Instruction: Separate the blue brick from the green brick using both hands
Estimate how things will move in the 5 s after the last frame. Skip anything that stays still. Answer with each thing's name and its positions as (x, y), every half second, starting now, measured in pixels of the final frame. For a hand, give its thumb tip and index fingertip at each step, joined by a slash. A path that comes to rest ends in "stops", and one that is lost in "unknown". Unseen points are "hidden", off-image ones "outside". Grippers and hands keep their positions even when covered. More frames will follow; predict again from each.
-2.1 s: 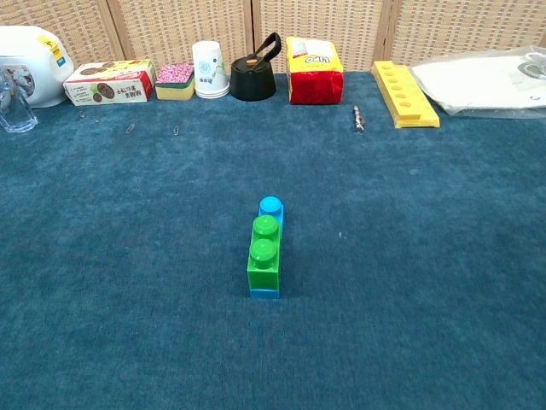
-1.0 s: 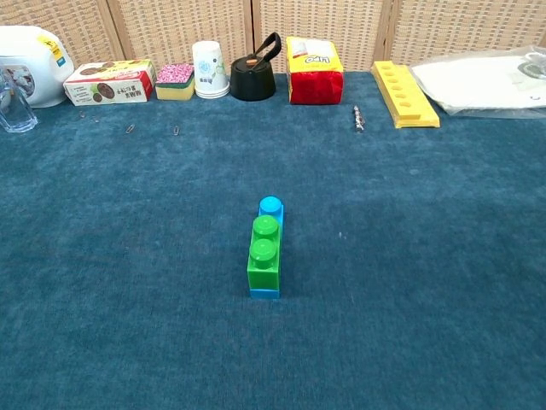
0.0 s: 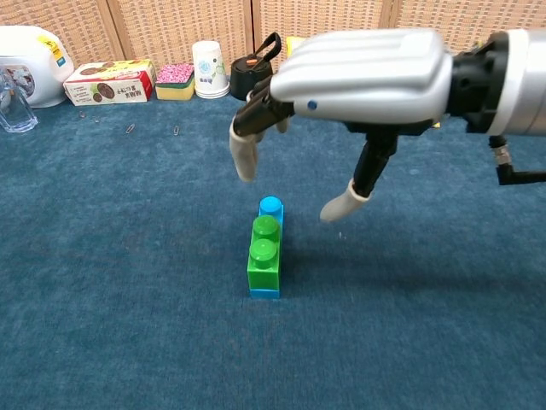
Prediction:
blue four-stud brick: (268, 249) (268, 249) (268, 249) (268, 249) (269, 250) (274, 250) (285, 230) (318, 163) (369, 77) (393, 31) (385, 25)
green two-stud brick: (264, 254) (264, 254) (264, 254) (264, 254) (268, 255) (271, 255) (278, 226) (317, 130) (384, 28) (414, 0) hidden
left robot hand: outside outside outside outside outside outside outside outside (55, 86)/(64, 20) (161, 132)/(193, 48) (247, 113)/(270, 52)
right robot hand: (322, 217)/(247, 179) (317, 242)/(243, 219) (313, 255)/(235, 236) (309, 263)/(228, 245) (302, 272)/(244, 256) (290, 278)/(257, 256) (283, 256)/(263, 220) (308, 159)/(300, 114) (365, 38)/(366, 18) (400, 0)/(395, 0) (396, 0)/(390, 0)

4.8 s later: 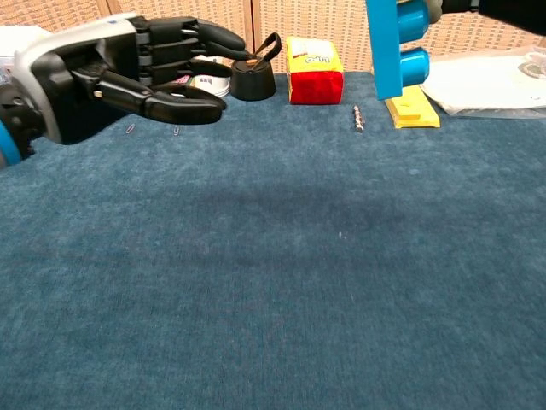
blue four-stud brick: (391, 24) (377, 26) (353, 36) (332, 42) (326, 40) (323, 26) (314, 7) (299, 2) (257, 5) (198, 20) (152, 51)
green two-stud brick: hidden (401, 0) (381, 0) (362, 0) (353, 0) (356, 0) hidden hidden hidden (421, 20) (432, 89)
left robot hand: (221, 114)/(244, 44) (287, 111)/(309, 63) (306, 102)/(329, 58) (328, 93)/(343, 54) (345, 86)/(350, 53) (339, 72)/(340, 41) (325, 52)/(327, 25) (310, 31)/(308, 10) (266, 32)/(265, 10) (203, 55)/(206, 22) (144, 88)/(149, 44)
right robot hand: (401, 0)/(395, 0) (387, 0)/(382, 0) (365, 0)/(362, 0) (346, 0)/(344, 0) (337, 0)/(335, 0) (340, 0)/(338, 0) (346, 0)/(343, 0) (347, 0)/(344, 0) (373, 0)/(369, 0) (401, 23)/(397, 9) (415, 105)/(413, 65)

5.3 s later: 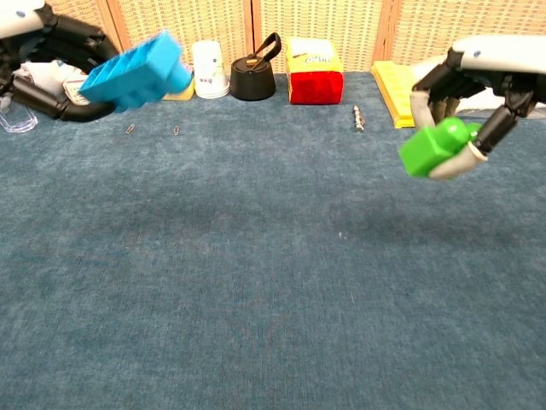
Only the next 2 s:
blue four-stud brick: (136, 75) (111, 125) (126, 143) (119, 198) (100, 229)
green two-stud brick: (438, 148) (455, 193) (436, 224) stops
left robot hand: (114, 107)/(120, 65) (88, 137)/(94, 104) (101, 153)/(107, 120) (129, 172)/(153, 96) (79, 152)/(105, 33)
right robot hand: (431, 175)/(425, 131) (458, 214)/(442, 176) (459, 226)/(415, 184) (469, 190)/(409, 124) (484, 144)/(436, 70)

